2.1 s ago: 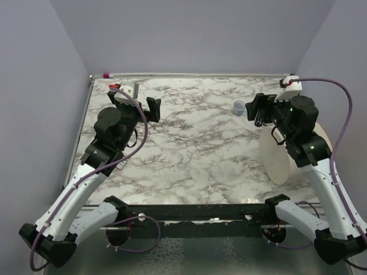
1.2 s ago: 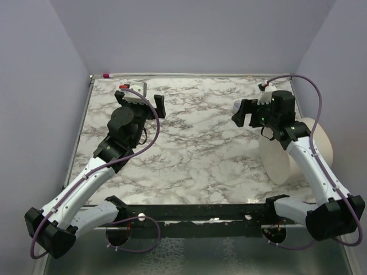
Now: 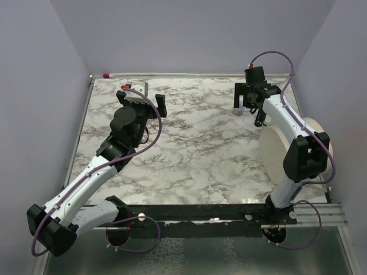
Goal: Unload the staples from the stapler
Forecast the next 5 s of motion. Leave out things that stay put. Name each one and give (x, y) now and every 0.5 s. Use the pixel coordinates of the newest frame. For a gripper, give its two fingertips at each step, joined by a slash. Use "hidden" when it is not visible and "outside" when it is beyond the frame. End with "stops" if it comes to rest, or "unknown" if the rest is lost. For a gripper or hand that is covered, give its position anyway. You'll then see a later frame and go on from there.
black stapler: (262, 114) (262, 114) (262, 114) (261, 114) (260, 113) (259, 113) (240, 114) (221, 114) (209, 108) (205, 110) (205, 107)
robot's left gripper: (140, 93)/(165, 96) (170, 104)/(193, 114) (170, 106)/(193, 118) (169, 106)/(193, 118) (168, 105)/(192, 116) (169, 105)/(192, 116) (171, 105)/(194, 115) (182, 113)/(201, 120) (192, 125)/(206, 127) (193, 124)/(205, 126) (196, 121)/(203, 122)
robot's right gripper: (239, 105)/(260, 106) (244, 105)/(265, 105) (253, 105)/(268, 106) (257, 115)/(268, 116) (256, 119)/(264, 120) (256, 120)/(261, 121) (254, 129)/(260, 131) (228, 126)/(233, 126) (210, 119)/(214, 120) (206, 122)/(209, 123) (205, 120)/(208, 122)

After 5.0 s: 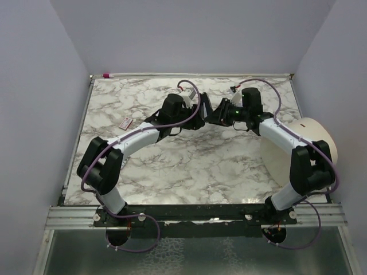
black stapler: (205, 107) (203, 109) (201, 113) (199, 119) (199, 120) (199, 120) (197, 112) (199, 105) (200, 100) (198, 102) (197, 104)
robot's left gripper: (196, 121)/(203, 122) (188, 123)/(190, 123) (181, 121)/(183, 122) (168, 125)/(169, 126) (162, 122)/(164, 123) (162, 121)/(163, 122) (184, 119)/(185, 120) (190, 122)/(191, 123) (179, 109)/(191, 115) (174, 107)/(189, 112) (180, 115)/(191, 118)
robot's right gripper: (205, 120)/(208, 122) (202, 122)/(205, 124) (202, 124)/(206, 124) (204, 137)/(206, 134) (206, 138)/(208, 134) (205, 138)/(207, 135) (194, 126)/(197, 124) (194, 127)/(198, 127) (198, 113)/(203, 112) (200, 121)/(204, 121) (195, 123)/(197, 123)

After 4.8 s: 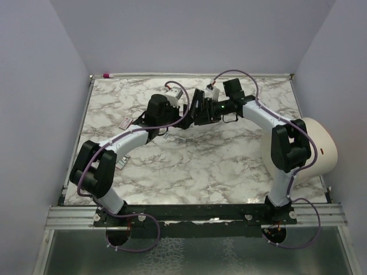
black stapler: (197, 105) (198, 101) (205, 110) (209, 117) (206, 119) (204, 121) (206, 118) (211, 110) (217, 103) (223, 114) (225, 123)
robot's left gripper: (179, 115)/(193, 120) (178, 111)/(187, 116) (180, 113)/(182, 115) (183, 102)/(185, 104) (182, 98)/(183, 100) (177, 101)/(178, 103) (174, 125)/(175, 127) (181, 131)/(182, 133) (195, 130)/(196, 132) (215, 148)/(216, 149) (219, 156)/(223, 158)
robot's right gripper: (196, 123)/(198, 123) (196, 122)/(198, 122) (201, 132)/(203, 132) (212, 143)/(215, 142) (215, 146)/(218, 145) (218, 146)/(222, 144) (220, 123)/(224, 122) (217, 103)/(221, 103) (220, 86)/(223, 86) (222, 92)/(226, 93) (222, 104)/(225, 104)

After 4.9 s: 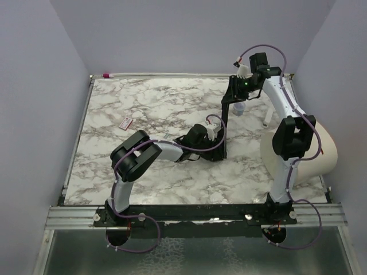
black stapler: (225, 122) (226, 125) (225, 124) (224, 124) (222, 125) (220, 127) (220, 130) (220, 131) (220, 131) (220, 131) (211, 116)
robot's left gripper: (219, 156)/(223, 158) (220, 158)/(225, 160) (220, 160)/(228, 162) (213, 167)/(223, 169) (208, 144)/(218, 151) (183, 103)/(196, 109) (174, 103)/(188, 110) (169, 101)/(183, 108) (169, 102)/(184, 110) (169, 103)/(184, 110) (163, 102)/(181, 109)
robot's right gripper: (222, 103)/(226, 103) (222, 105)/(226, 106) (221, 106)/(225, 107) (221, 103)/(226, 104) (217, 107)/(222, 107) (214, 108)/(219, 107) (209, 108)/(218, 106) (214, 121)/(231, 117) (221, 154)/(238, 151) (221, 148)/(231, 146) (210, 128)/(217, 127)

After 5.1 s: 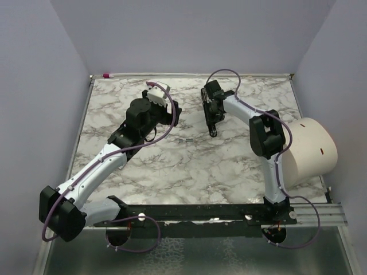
black stapler: (209, 112) (204, 104) stops
small white stapler: hidden hidden (268, 117) (268, 117) (267, 116) (267, 116) (266, 116) (243, 121) (220, 126) (212, 126) (209, 124)
robot's left gripper: (163, 102)/(181, 109) (168, 104)/(187, 114) (167, 104)/(188, 115) (170, 105)/(190, 117) (169, 105)/(190, 117) (169, 105)/(190, 117) (169, 105)/(189, 117) (171, 106)/(191, 118) (175, 109)/(194, 118) (184, 123)/(200, 130) (182, 121)/(196, 127)
robot's right gripper: (208, 124)/(214, 123) (197, 110)/(211, 108) (227, 98)/(246, 96) (255, 110)/(275, 111) (261, 120)/(279, 122) (263, 121)/(273, 123) (263, 121)/(268, 122) (255, 117)/(260, 118) (228, 130)/(232, 131) (207, 134)/(211, 134) (207, 135)/(211, 135)

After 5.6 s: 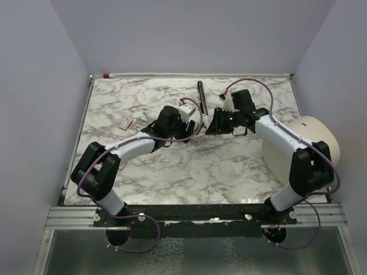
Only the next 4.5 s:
small white stapler: (206, 123) (208, 124) (209, 124) (211, 125) (214, 127) (215, 129) (216, 130) (216, 130) (221, 129) (220, 127)
robot's left gripper: (183, 128)/(193, 134) (183, 128)/(192, 134) (178, 123)/(188, 128) (188, 121)/(198, 125) (192, 120)/(201, 124) (197, 119)/(206, 127) (198, 114)/(208, 122) (197, 111)/(209, 121) (193, 105)/(208, 116) (192, 100)/(208, 112)
robot's right gripper: (207, 133)/(211, 133) (207, 133)/(211, 133) (208, 137)/(211, 137) (213, 142)/(217, 141) (217, 143)/(221, 142) (217, 145)/(221, 144) (217, 140)/(221, 140) (217, 135)/(221, 135) (223, 134)/(227, 134) (222, 127)/(227, 127)

